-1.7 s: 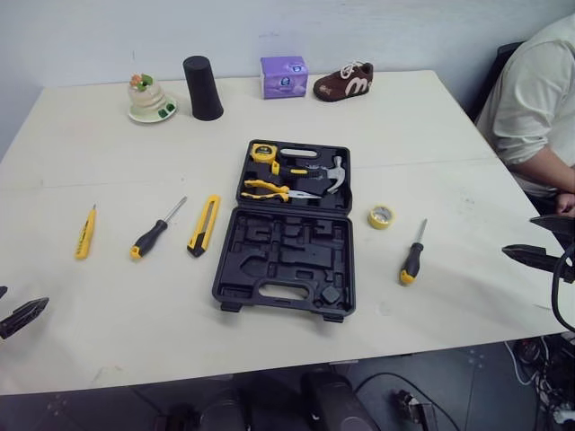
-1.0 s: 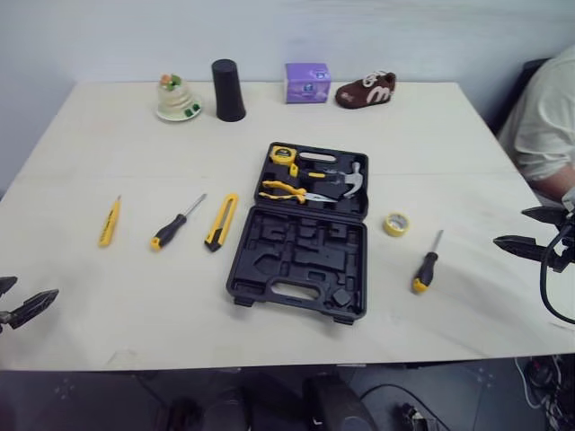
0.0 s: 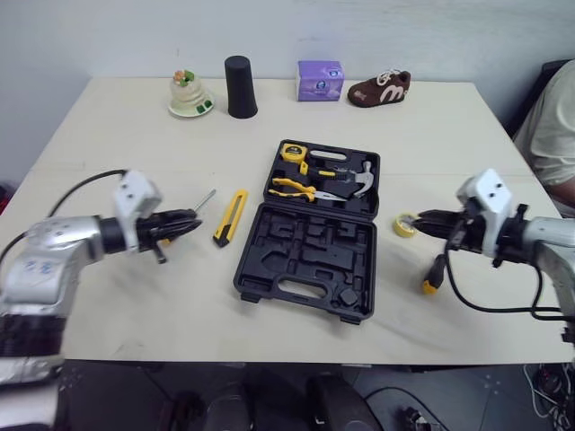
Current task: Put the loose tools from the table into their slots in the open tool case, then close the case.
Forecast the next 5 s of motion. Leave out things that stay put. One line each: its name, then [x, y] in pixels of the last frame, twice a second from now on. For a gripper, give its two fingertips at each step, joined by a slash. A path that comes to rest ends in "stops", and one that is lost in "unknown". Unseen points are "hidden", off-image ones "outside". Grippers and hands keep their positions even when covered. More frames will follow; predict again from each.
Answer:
black tool case: [314, 232] [314, 231] [314, 230] [314, 250] [313, 271] [317, 273] [317, 274] [314, 272] [321, 273] [325, 272] [326, 273]
black and yellow screwdriver: [185, 219] [181, 219] [177, 219] [177, 219] [178, 219] [181, 220] [181, 221] [177, 221] [230, 221] [286, 242] [303, 258]
yellow voltage tester pen: [122, 214] [118, 215] [114, 216] [111, 218] [111, 219] [116, 218] [115, 218] [111, 219] [117, 217] [121, 215] [125, 213]
left gripper: [198, 213]/[202, 222] [225, 208]/[228, 216] [253, 204]/[254, 210] [252, 226]/[252, 231] [215, 252]/[219, 260] [108, 257]/[129, 273] [95, 242]/[128, 260] [159, 226]/[177, 238] [220, 221]/[225, 234] [271, 240]/[273, 252] [292, 253]/[290, 264]
right gripper: [418, 215]/[411, 224] [398, 214]/[394, 222] [378, 214]/[377, 219] [377, 231]/[376, 236] [406, 251]/[401, 259] [492, 251]/[474, 276] [482, 228]/[464, 265] [389, 209]/[379, 260] [385, 223]/[372, 272] [400, 244]/[384, 289] [407, 250]/[387, 294]

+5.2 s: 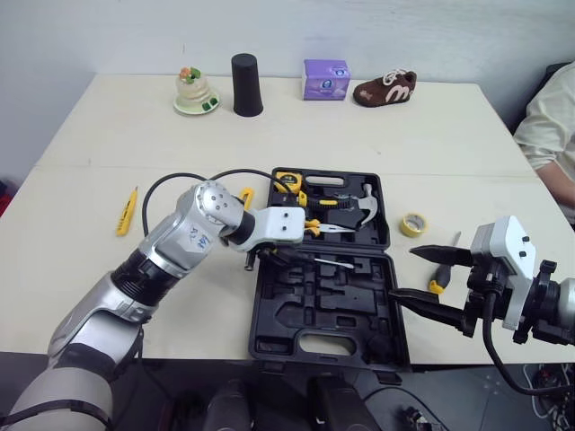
left gripper: [297, 252]/[293, 265] [304, 267]/[302, 274] [303, 248]/[304, 259] [309, 251]/[310, 258] [308, 257]/[309, 263] [309, 261]/[309, 267] [311, 263]/[310, 269] [312, 259]/[311, 265] [307, 253]/[307, 260] [279, 243]/[282, 256] [251, 233]/[257, 252]
right gripper: [409, 250]/[388, 293] [408, 249]/[386, 291] [409, 251]/[389, 293] [415, 251]/[394, 291] [419, 257]/[397, 295] [416, 259]/[394, 296] [414, 259]/[391, 296] [415, 262]/[393, 299] [421, 266]/[399, 302] [446, 271]/[421, 305] [471, 277]/[444, 308]

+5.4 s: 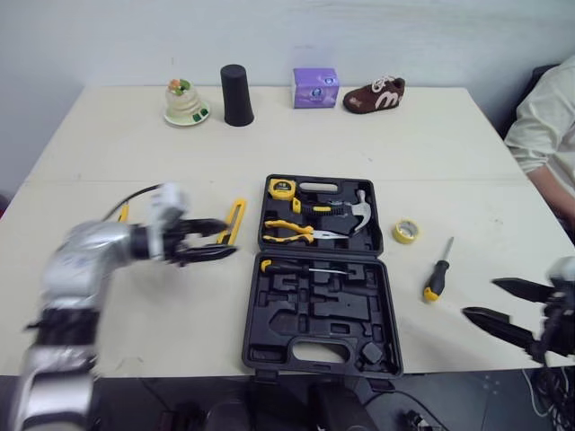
black tool case: [322, 278] [325, 278] [326, 278] [318, 275] [313, 273] [311, 271] [314, 270] [312, 268] [312, 268] [315, 270] [317, 272]
black and yellow screwdriver: [301, 268] [304, 267] [306, 266] [298, 264] [293, 263] [291, 262] [293, 261] [291, 259] [291, 259] [295, 260] [297, 261]
black and yellow screwdriver: [439, 273] [443, 273] [444, 273] [438, 266] [409, 259] [365, 259] [330, 278] [327, 275] [327, 274] [331, 276] [334, 278]
yellow voltage tester pen: [120, 223] [124, 221] [125, 221] [114, 223] [107, 224] [105, 223] [105, 220] [104, 221] [106, 221] [112, 221] [115, 223]
yellow utility knife: [231, 226] [234, 226] [235, 225] [226, 225] [220, 225] [218, 223] [220, 220] [218, 221] [218, 221] [224, 223] [226, 224]
yellow tape roll: [405, 232] [409, 232] [411, 231] [402, 226] [395, 222] [394, 221] [398, 219] [395, 217] [395, 217] [397, 222] [398, 225]
left gripper: [228, 224]/[237, 249] [209, 234]/[221, 270] [209, 241]/[220, 288] [284, 234]/[280, 290] [285, 239]/[278, 296] [247, 251]/[241, 301] [246, 250]/[241, 298] [255, 245]/[249, 294] [262, 247]/[257, 295] [260, 245]/[257, 292] [142, 262]/[162, 289]
right gripper: [491, 281]/[462, 311] [486, 277]/[450, 299] [478, 274]/[438, 288] [453, 276]/[429, 281] [423, 268]/[409, 276] [384, 261]/[378, 277] [350, 268]/[350, 289] [348, 255]/[346, 290] [328, 264]/[327, 281] [325, 269]/[324, 279] [437, 258]/[418, 276]

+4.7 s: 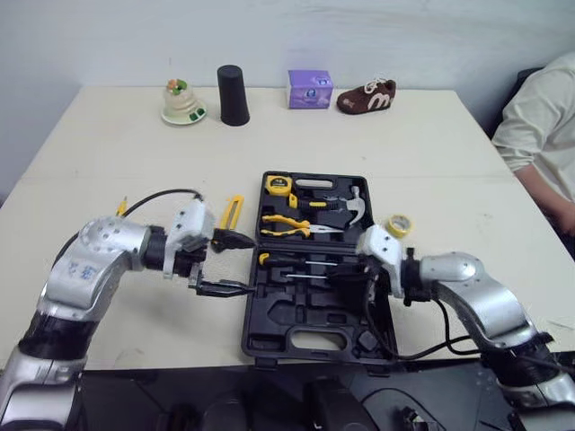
yellow voltage tester pen: [117, 221] [114, 224] [115, 222] [112, 221] [134, 220] [200, 247] [266, 274] [295, 283] stops
left gripper: [257, 243]/[255, 289] [65, 275]/[100, 288] [48, 268]/[90, 272] [85, 236]/[119, 232] [132, 229]/[140, 232] [193, 250]/[195, 256] [253, 271]/[250, 280] [284, 275]/[278, 292] [298, 267]/[287, 298] [302, 271]/[300, 279] [300, 284]/[298, 291]
right gripper: [328, 270]/[327, 279] [509, 250]/[479, 274] [493, 225]/[465, 256] [363, 186]/[355, 242] [332, 193]/[328, 248] [349, 225]/[342, 279] [365, 257]/[356, 309] [373, 270]/[363, 320] [376, 269]/[365, 318] [374, 268]/[364, 315] [375, 268]/[362, 313]

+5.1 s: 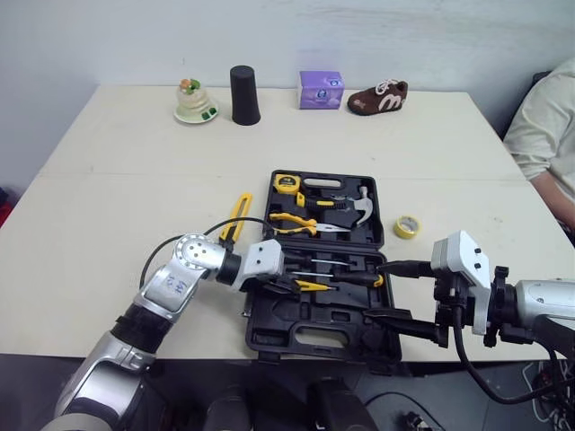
black tool case: [323, 269] [325, 270] [324, 270] [324, 271] [326, 272] [327, 272] [330, 271] stops
black and yellow screwdriver: [304, 260] [305, 259] [305, 259] [305, 260] [306, 260] [307, 260] [310, 259] [313, 258] stops
black and yellow screwdriver: [341, 277] [342, 278] [342, 278] [342, 279] [344, 281] [344, 281] [347, 280] stops
yellow utility knife: [235, 220] [236, 220] [235, 221] [235, 221] [236, 220] [237, 219] [246, 220] [291, 271] [330, 315] stops
left gripper: [300, 286]/[297, 293] [294, 275]/[292, 285] [280, 264]/[278, 283] [175, 221]/[200, 243] [156, 222]/[188, 234] [222, 223]/[246, 225] [237, 222]/[252, 226] [284, 267]/[291, 279] [325, 305]/[324, 327] [334, 298]/[323, 340] [347, 299]/[347, 312]
right gripper: [375, 268]/[362, 312] [387, 265]/[373, 308] [410, 261]/[392, 299] [501, 247]/[470, 277] [500, 228]/[469, 261] [394, 213]/[378, 262] [389, 224]/[372, 269] [411, 266]/[398, 316] [431, 303]/[423, 356] [441, 307]/[430, 358] [438, 303]/[425, 352]

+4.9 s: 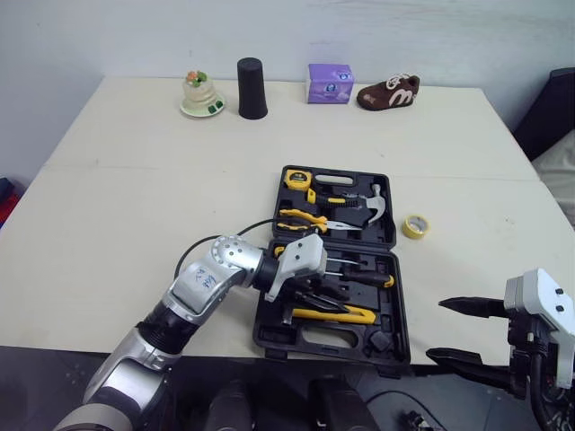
black tool case: [333, 268] [335, 270] [331, 272] [328, 271] [328, 271] [323, 268] stops
black and yellow screwdriver: [314, 256] [315, 257] [312, 259] [309, 259] [309, 259] [303, 258] stops
black and yellow screwdriver: [350, 277] [351, 278] [348, 279] [346, 279] [346, 279] [341, 276] stops
yellow tape roll: [415, 226] [415, 229] [411, 229] [409, 228] [410, 227] [404, 221] [401, 221] [394, 239] [373, 300] [373, 323] [374, 337]
left gripper: [349, 297]/[349, 311] [340, 311]/[338, 320] [314, 296]/[314, 309] [220, 225]/[231, 259] [209, 209]/[222, 246] [285, 192]/[288, 247] [291, 194]/[295, 250] [294, 209]/[296, 265] [299, 266]/[287, 328] [305, 270]/[291, 330] [308, 272]/[293, 330]
right gripper: [438, 304]/[426, 353] [435, 297]/[422, 344] [456, 290]/[438, 332] [531, 271]/[500, 302] [509, 238]/[486, 274] [424, 212]/[417, 249] [400, 214]/[397, 244] [395, 236]/[395, 250] [376, 300]/[380, 313] [371, 312]/[377, 323] [367, 319]/[376, 330]

